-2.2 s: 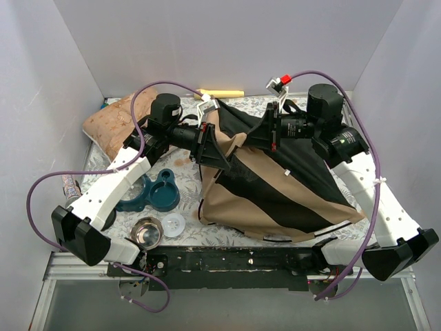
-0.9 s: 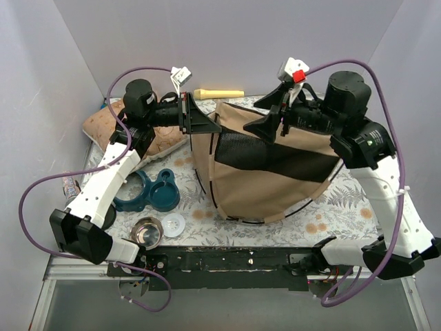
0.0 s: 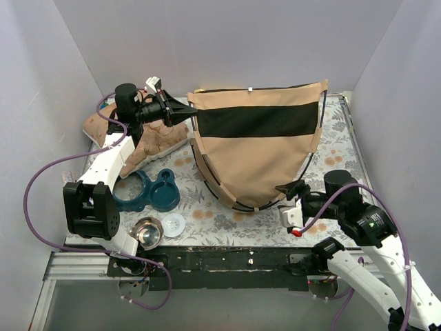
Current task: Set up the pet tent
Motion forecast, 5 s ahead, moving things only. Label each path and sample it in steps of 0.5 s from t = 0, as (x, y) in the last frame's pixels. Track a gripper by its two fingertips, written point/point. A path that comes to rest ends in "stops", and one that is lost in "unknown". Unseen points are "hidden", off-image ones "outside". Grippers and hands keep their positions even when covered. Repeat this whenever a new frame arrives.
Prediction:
tan fabric pet tent: (256, 143) (255, 143) (262, 126) (273, 94) (276, 111) (280, 149) (274, 182) (276, 177) (284, 156) (291, 140) (291, 140)
robot's left gripper: (197, 112)/(197, 110) (195, 115)/(195, 113) (190, 120)/(192, 103) (144, 82)/(151, 74) (141, 98)/(153, 97) (140, 105)/(154, 104) (137, 115)/(153, 112) (138, 121)/(154, 117) (137, 125)/(154, 120) (149, 143)/(170, 153) (148, 150)/(165, 165)
robot's right gripper: (276, 206)/(274, 188) (273, 211)/(269, 202) (269, 194)/(269, 194) (268, 126)/(268, 126) (280, 91)/(280, 91) (287, 97)/(294, 86) (299, 118)/(312, 108) (280, 157)/(291, 151) (295, 112)/(310, 108) (341, 93)/(357, 90) (280, 130)/(291, 118)

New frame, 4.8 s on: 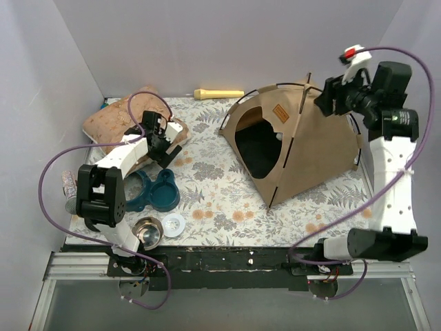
tan fabric pet tent: (291, 140) (294, 139) (303, 135) (307, 132) (307, 132) (307, 132) (307, 132) (307, 132) (309, 132) (312, 130) (314, 128)
brown and white plush cushion: (137, 131) (141, 130) (156, 131) (196, 151) (212, 168) (228, 187) (225, 200) (225, 199) (230, 184) (241, 156) (249, 135)
white round paw-print lid: (173, 225) (173, 225) (173, 225) (173, 226) (174, 232) (175, 238) stops
robot's left gripper: (148, 150)/(165, 165) (155, 154)/(161, 159) (186, 130)/(186, 131) (215, 160)/(216, 161) (230, 139)/(230, 140) (207, 148)/(207, 149) (188, 146)/(204, 152) (181, 164)/(197, 169) (194, 171)/(197, 172) (217, 149)/(218, 150) (230, 140)/(230, 141)
robot's right gripper: (313, 101)/(328, 94) (265, 150)/(274, 141) (286, 122)/(296, 113) (270, 164)/(279, 142) (255, 169)/(263, 145) (266, 186)/(270, 161) (263, 227)/(258, 201) (255, 247)/(243, 226) (243, 217)/(243, 217) (232, 174)/(232, 174) (241, 154)/(241, 154)

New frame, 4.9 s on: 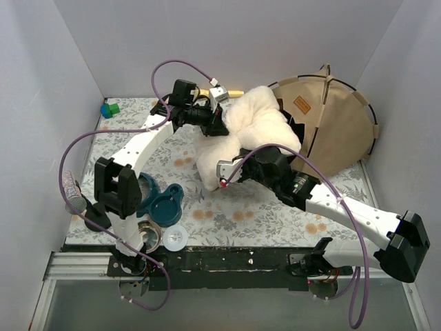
tan fabric pet tent: (314, 129) (312, 125) (310, 121) (309, 122) stops
brown and white plush cushion: (248, 136) (250, 134) (252, 131) (261, 135) (259, 138) (258, 138) (260, 136) (261, 135) (275, 129) (284, 124) (284, 124)
robot's left gripper: (229, 133)/(230, 134) (239, 147)/(239, 148) (241, 130)/(242, 130) (254, 133)/(255, 134) (248, 120)/(260, 126) (212, 107)/(228, 112) (205, 150)/(220, 146) (215, 144)/(225, 138) (251, 116)/(252, 116) (258, 125)/(266, 126) (226, 101)/(239, 102)
robot's right gripper: (239, 150)/(239, 150) (242, 158)/(242, 158) (255, 135)/(255, 135) (278, 136)/(281, 132) (278, 150)/(285, 131) (269, 171)/(273, 149) (262, 192)/(263, 170) (259, 167)/(260, 161) (277, 139)/(277, 139) (282, 142)/(286, 128) (263, 135)/(270, 119)

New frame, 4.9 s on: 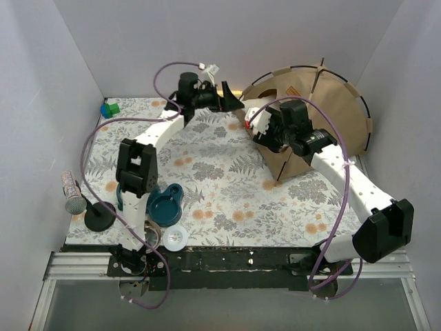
robot's left gripper: (233, 107)/(245, 107) (192, 106)/(209, 111) (179, 110)/(199, 116) (177, 116)/(197, 122) (170, 122)/(192, 129) (169, 131)/(191, 138) (167, 153)/(186, 163) (151, 201)/(164, 216) (182, 218)/(179, 236) (194, 219)/(184, 231) (185, 231)/(177, 239)
robot's right gripper: (266, 138)/(273, 122) (253, 129)/(257, 123) (275, 118)/(279, 111) (264, 112)/(272, 98) (271, 136)/(276, 126) (266, 139)/(268, 137) (251, 126)/(261, 110) (252, 172)/(259, 158) (256, 182)/(263, 170) (259, 179)/(267, 166) (264, 174)/(273, 161)

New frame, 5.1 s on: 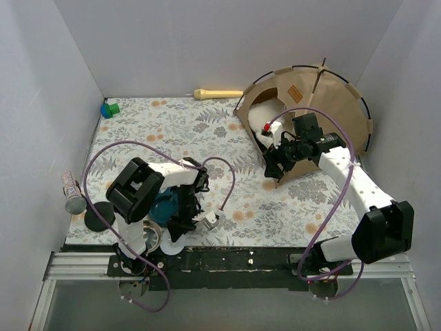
teal double bowl holder: (150, 199) (150, 199) (150, 199) (150, 199) (148, 197) (146, 193) (144, 193) (152, 187) (165, 173) (174, 163) (174, 163)
white round paw-print lid: (172, 242) (168, 246) (206, 209) (176, 176) (167, 201) (163, 203) (161, 199) (167, 192) (182, 176) (192, 165) (192, 165)
robot's left gripper: (182, 235)/(174, 242) (178, 240)/(178, 241) (212, 203)/(212, 204) (177, 167)/(177, 168) (164, 204)/(165, 205) (166, 195)/(166, 196) (159, 186)/(159, 187) (169, 188)/(170, 188) (189, 162)/(193, 163) (175, 141)/(186, 149) (147, 198)/(150, 218)
robot's right gripper: (264, 174)/(273, 162) (265, 175)/(274, 163) (266, 175)/(274, 163) (260, 173)/(267, 162) (253, 176)/(259, 165) (253, 176)/(259, 165) (253, 176)/(259, 165) (252, 173)/(258, 163) (252, 172)/(258, 162) (250, 167)/(257, 157) (246, 170)/(252, 159)

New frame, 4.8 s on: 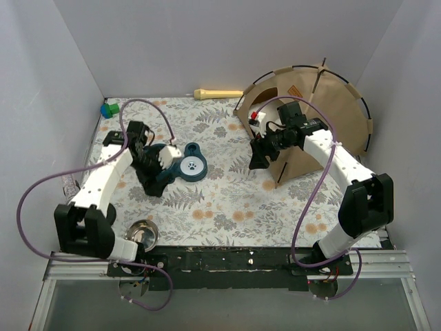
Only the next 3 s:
stainless steel bowl: (142, 236) (142, 236) (154, 204) (165, 153) (160, 157) stops
robot's left gripper: (153, 178)/(161, 196) (149, 208)/(150, 228) (151, 217)/(151, 218) (158, 150)/(159, 150) (144, 150)/(145, 149) (133, 145)/(152, 142) (126, 117)/(147, 116)
robot's right gripper: (248, 167)/(254, 157) (245, 173)/(250, 162) (245, 172)/(251, 161) (246, 172)/(251, 161) (246, 171)/(252, 160) (246, 170)/(252, 159) (249, 144)/(260, 130)

